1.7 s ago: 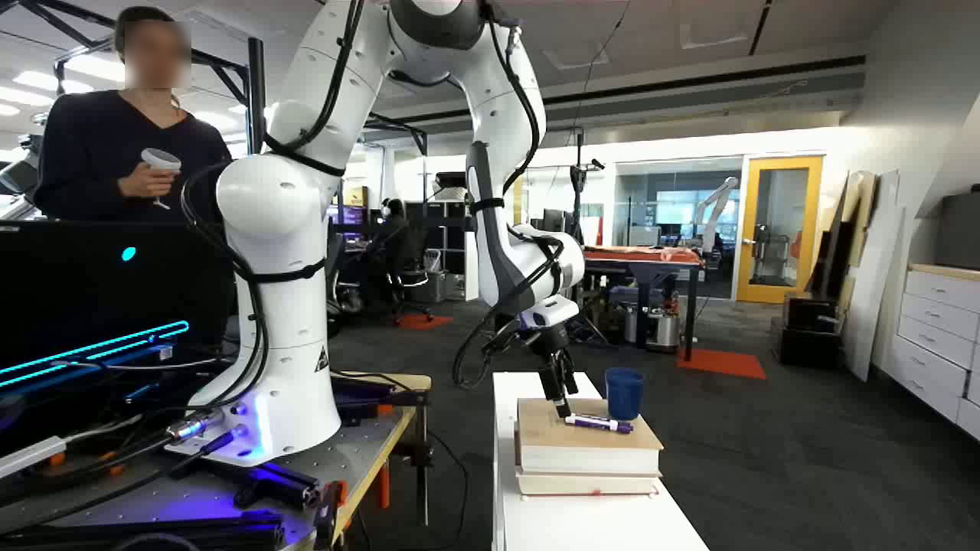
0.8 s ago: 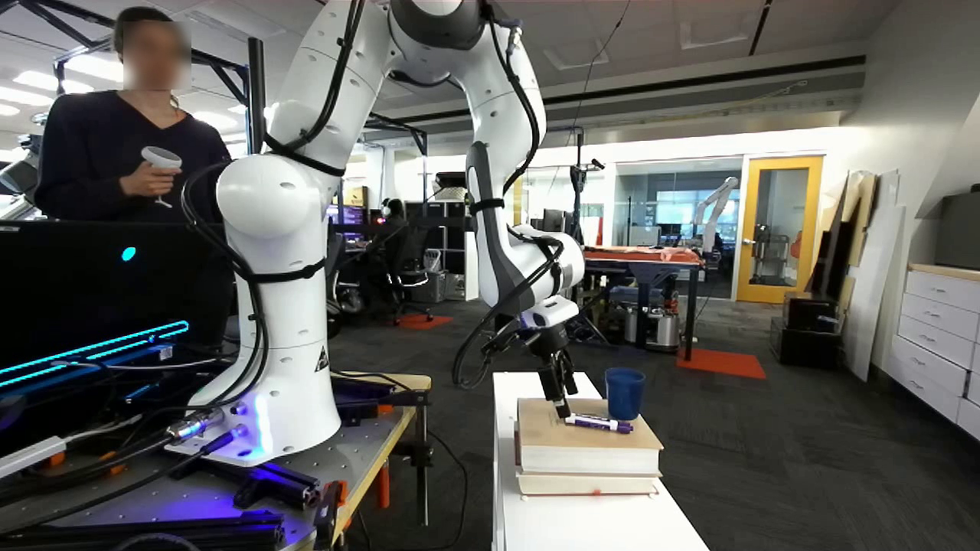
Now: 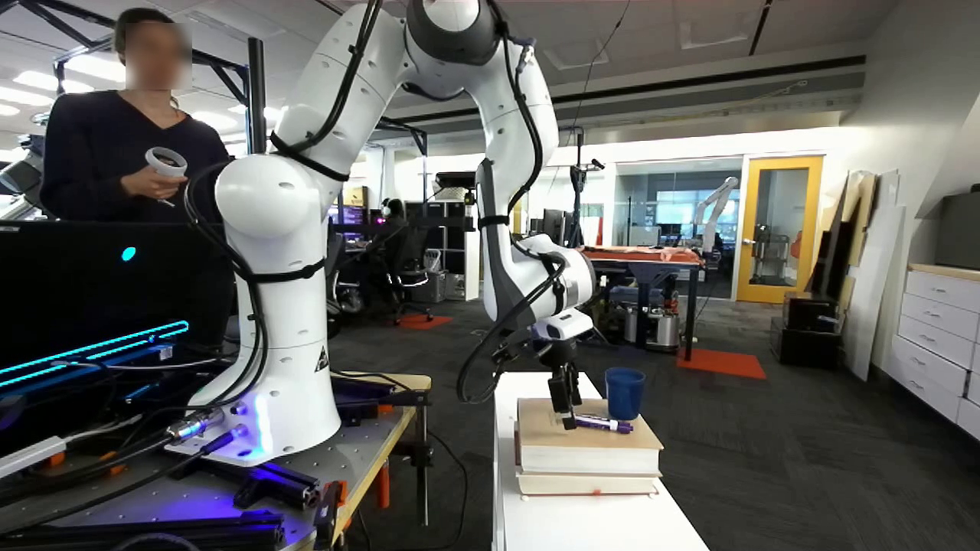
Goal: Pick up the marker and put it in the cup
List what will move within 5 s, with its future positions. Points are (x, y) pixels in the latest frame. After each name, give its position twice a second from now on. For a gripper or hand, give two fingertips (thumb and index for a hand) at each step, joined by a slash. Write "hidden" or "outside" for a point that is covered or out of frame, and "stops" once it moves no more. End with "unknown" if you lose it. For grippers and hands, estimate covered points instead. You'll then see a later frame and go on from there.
white VR controller: (164, 168) (165, 157) (159, 143) (153, 131) (153, 146) (155, 154) (157, 160) (160, 167) (162, 173) (160, 174) (157, 166)
human hand: (167, 167)/(185, 179) (168, 155)/(185, 166) (162, 141)/(179, 152) (156, 128)/(173, 140) (156, 144)/(173, 158) (158, 153)/(176, 166) (160, 159)/(179, 171) (163, 165)/(182, 176) (165, 171)/(182, 183) (163, 172)/(180, 183) (160, 162)/(175, 175)
gripper: (571, 425)/(575, 403) (570, 437)/(575, 413) (570, 424)/(573, 402) (581, 391)/(582, 375) (583, 390)/(586, 374) (579, 397)/(583, 379) (568, 407)/(573, 388) (568, 410)/(572, 390) (574, 414)/(575, 393) (577, 423)/(576, 400) (578, 428)/(578, 410)

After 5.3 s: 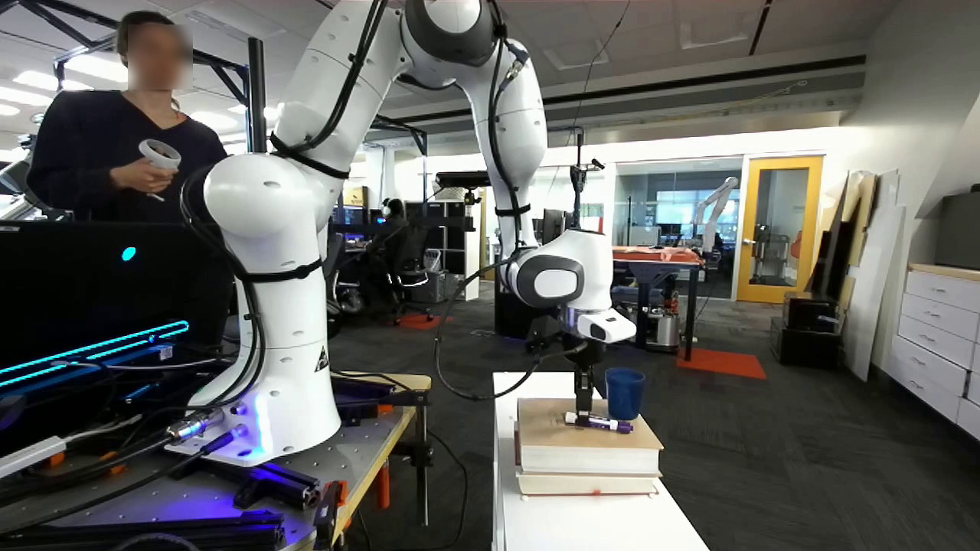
purple and white marker: (599, 424) (599, 420) (608, 412) (622, 392) (631, 386) (622, 368) (608, 348) (593, 337) (577, 334) (582, 336) (588, 349)
white VR controller: (156, 162) (152, 159) (136, 135) (133, 130) (136, 121) (139, 107) (149, 101) (174, 108) (204, 112) (226, 129) (233, 135)
human hand: (159, 159)/(173, 173) (155, 156)/(169, 170) (139, 132)/(156, 142) (137, 127)/(153, 139) (139, 116)/(156, 129) (141, 102)/(156, 116) (151, 98)/(163, 115) (176, 106)/(185, 126) (207, 110)/(214, 132) (227, 127)/(232, 150) (234, 130)/(237, 153)
gripper: (584, 425)/(583, 414) (585, 422)/(584, 417) (594, 415)/(593, 410) (607, 395)/(606, 390) (617, 392)/(614, 389) (610, 373)/(608, 370) (597, 346)/(595, 344) (575, 335)/(574, 334) (566, 329)/(564, 329) (572, 329)/(570, 329) (580, 343)/(576, 342)

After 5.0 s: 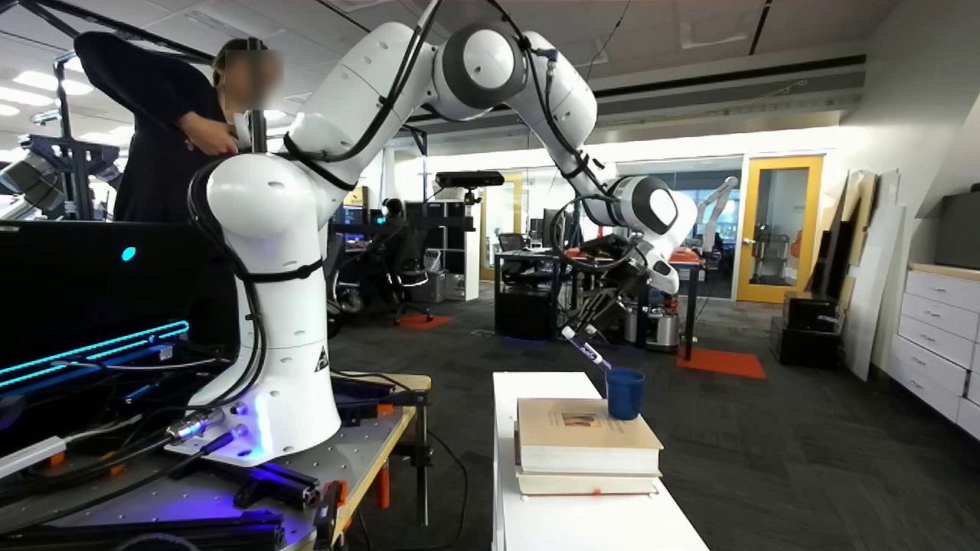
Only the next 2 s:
purple and white marker: (588, 349) (603, 348) (612, 350) (610, 363) (618, 379)
gripper: (580, 343)/(576, 342) (603, 341)/(598, 340) (608, 343)/(602, 342) (604, 355)/(597, 354) (612, 357)/(594, 353)

